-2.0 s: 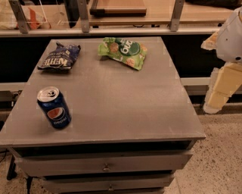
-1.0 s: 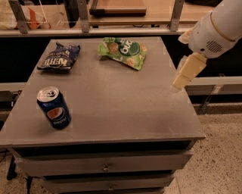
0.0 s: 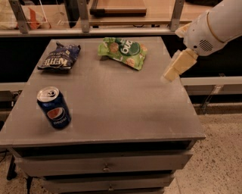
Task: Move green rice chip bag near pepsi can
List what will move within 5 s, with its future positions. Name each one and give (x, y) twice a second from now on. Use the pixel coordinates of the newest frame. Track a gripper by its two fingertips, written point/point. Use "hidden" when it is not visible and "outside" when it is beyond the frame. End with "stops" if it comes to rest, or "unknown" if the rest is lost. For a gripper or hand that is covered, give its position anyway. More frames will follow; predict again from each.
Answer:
green rice chip bag: (124, 52) (124, 52) (124, 52) (124, 52) (124, 52) (124, 52) (123, 52) (123, 50) (123, 44) (120, 36) (116, 38)
robot gripper: (164, 80)/(177, 33) (146, 74)/(163, 32) (130, 68)/(152, 33) (122, 62)/(144, 34) (115, 57)/(136, 35) (116, 54)/(128, 38) (120, 51)/(124, 41) (121, 48)/(124, 40) (122, 40)/(124, 33) (120, 31)/(123, 25) (116, 32)/(119, 26)

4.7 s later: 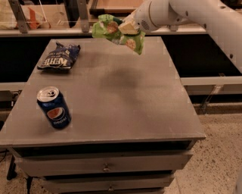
green rice chip bag: (119, 33) (115, 40) (109, 47) (103, 54) (97, 62) (89, 69) (81, 76) (74, 83) (72, 86) (72, 87) (75, 92)
robot gripper: (119, 28)/(122, 22) (115, 34)/(118, 27) (109, 41)/(112, 33) (103, 48)/(105, 40) (97, 55)/(99, 47) (89, 63)/(91, 54) (81, 70)/(84, 61) (74, 76)/(77, 68) (72, 79)/(75, 71) (72, 81)/(75, 73) (71, 87)/(77, 70)

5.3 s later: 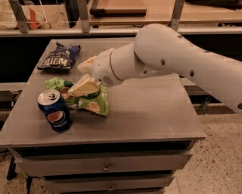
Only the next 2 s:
robot gripper: (70, 92)/(79, 67) (77, 96)/(87, 61) (84, 100)/(95, 55) (92, 102)/(104, 50) (104, 102)/(113, 50)

